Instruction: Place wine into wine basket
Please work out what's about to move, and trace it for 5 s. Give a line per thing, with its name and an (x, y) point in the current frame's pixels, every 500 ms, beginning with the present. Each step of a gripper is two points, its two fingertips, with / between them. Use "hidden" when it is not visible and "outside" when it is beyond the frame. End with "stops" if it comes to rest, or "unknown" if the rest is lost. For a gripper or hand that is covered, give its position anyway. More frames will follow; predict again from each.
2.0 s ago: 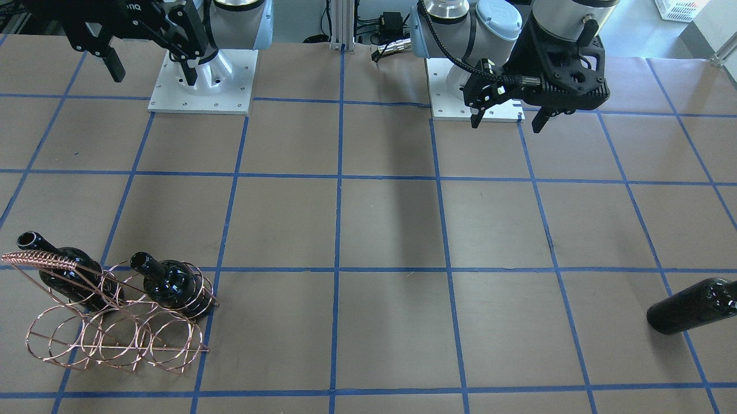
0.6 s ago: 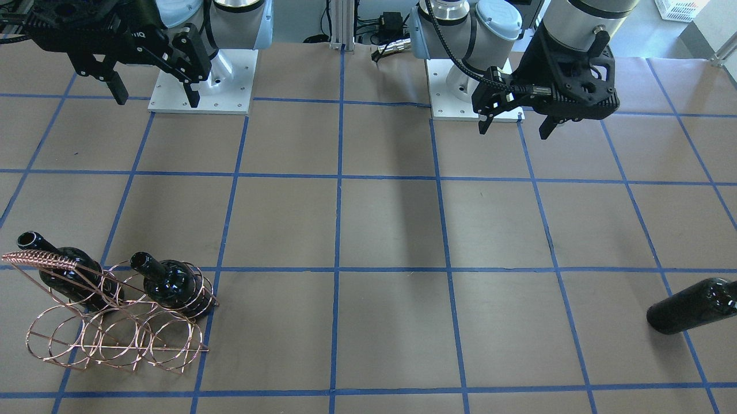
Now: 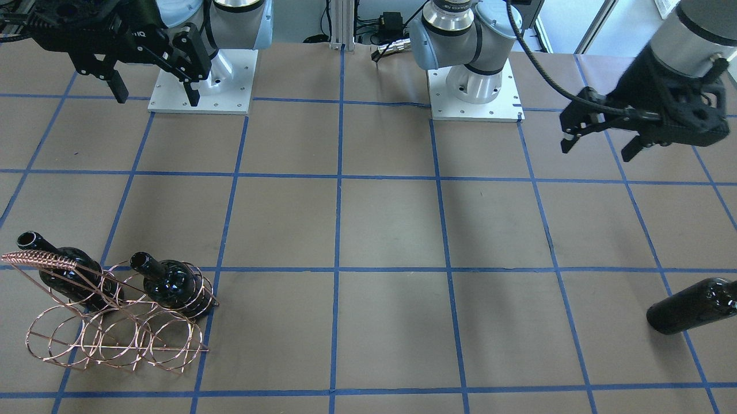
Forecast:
robot's left gripper: (624, 159)/(569, 151) (733, 194)/(673, 190) outside/(732, 231) outside outside/(735, 276) outside/(726, 275) outside/(729, 281) outside/(727, 287) outside/(727, 290) outside/(732, 293) outside/(732, 296)

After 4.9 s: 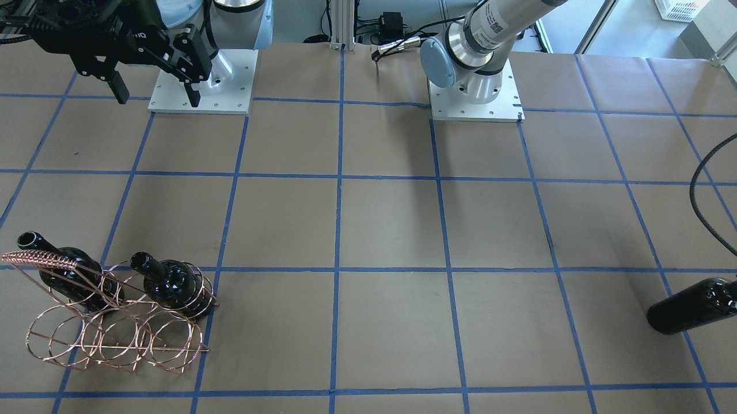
dark wine bottle: (698, 305) (695, 303) (693, 302) (690, 300) (690, 300) (689, 299) (683, 296) (678, 292) (664, 286) (578, 263) (488, 230)
robot's left gripper: outside/(732, 296) outside outside outside/(728, 293) outside/(717, 283) outside/(711, 277) outside/(719, 279) outside/(723, 279) (716, 264)/(696, 262) (619, 231)/(600, 230) (519, 195)/(500, 195)

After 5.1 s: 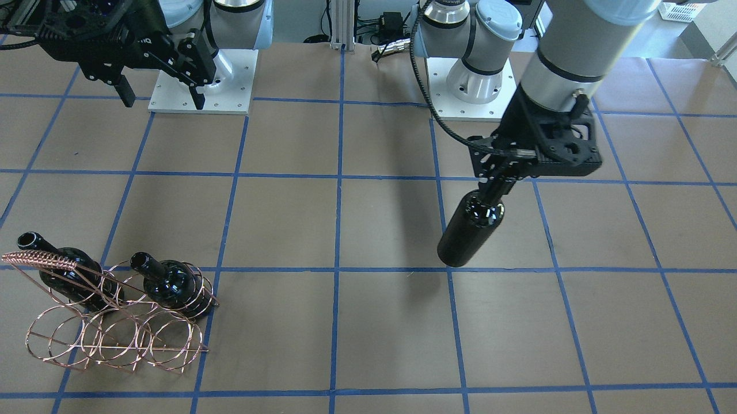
dark wine bottle: (473, 224) (428, 213) (397, 205) (399, 204) stops
robot's left gripper: (503, 190)/(484, 190) (427, 172)/(410, 172) (414, 177)/(398, 178) (418, 179)/(402, 180) (417, 179)/(401, 180) (417, 179)/(401, 179) (433, 164)/(389, 165) (494, 154)/(438, 155) (602, 152)/(544, 153) (634, 148)/(577, 151) (627, 148)/(571, 150)
robot's right gripper: (199, 105)/(133, 101) (201, 106)/(137, 102) (202, 107)/(137, 104) (202, 108)/(137, 106) (202, 108)/(137, 106) (202, 109)/(137, 107) (206, 112)/(142, 111) (244, 128)/(181, 127) (369, 150)/(313, 148) (435, 163)/(385, 160) (433, 168)/(394, 166)

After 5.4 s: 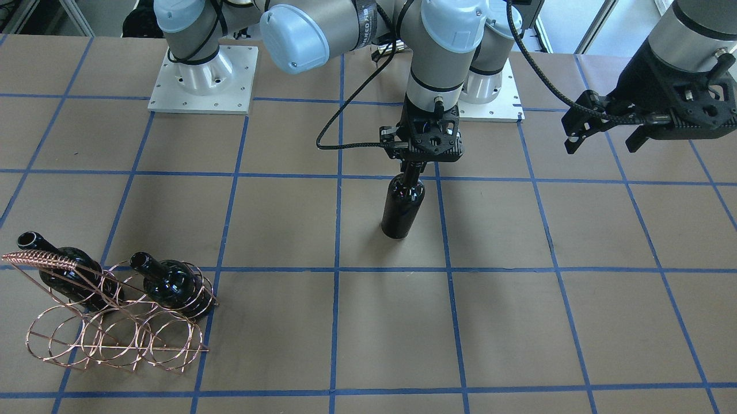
dark wine bottle: (403, 202) (342, 199) (282, 195) (215, 210) (147, 231) (94, 249) (102, 259) (110, 268) (118, 277) stops
robot's left gripper: (625, 148)/(569, 150) (622, 149)/(567, 150) (615, 151)/(561, 151) (571, 147)/(516, 147) (546, 136)/(490, 137) stops
robot's right gripper: (419, 170)/(400, 169) (402, 169)/(385, 168) (306, 153)/(287, 152) (151, 160)/(128, 161) (60, 177)/(33, 179) (66, 201)/(40, 205) (74, 213)/(49, 216) (88, 235)/(65, 240) (94, 248)/(70, 253) (96, 208)/(31, 220) (107, 124)/(29, 129)

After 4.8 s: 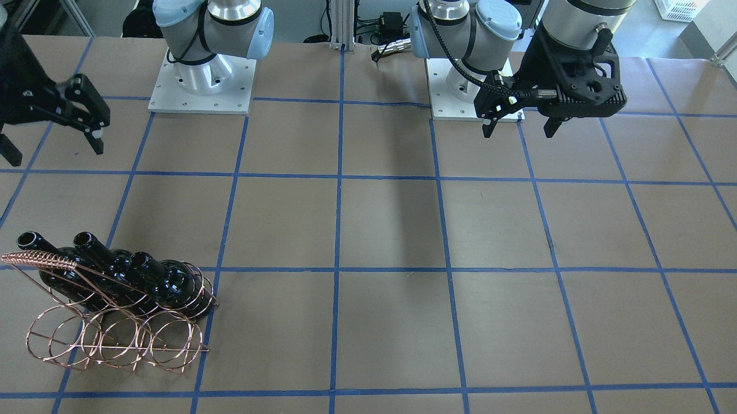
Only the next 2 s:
robot's right gripper: (96, 149)/(18, 158) (150, 120)/(76, 120) (178, 142)/(109, 140) (181, 151)/(115, 146) (180, 152)/(115, 147)

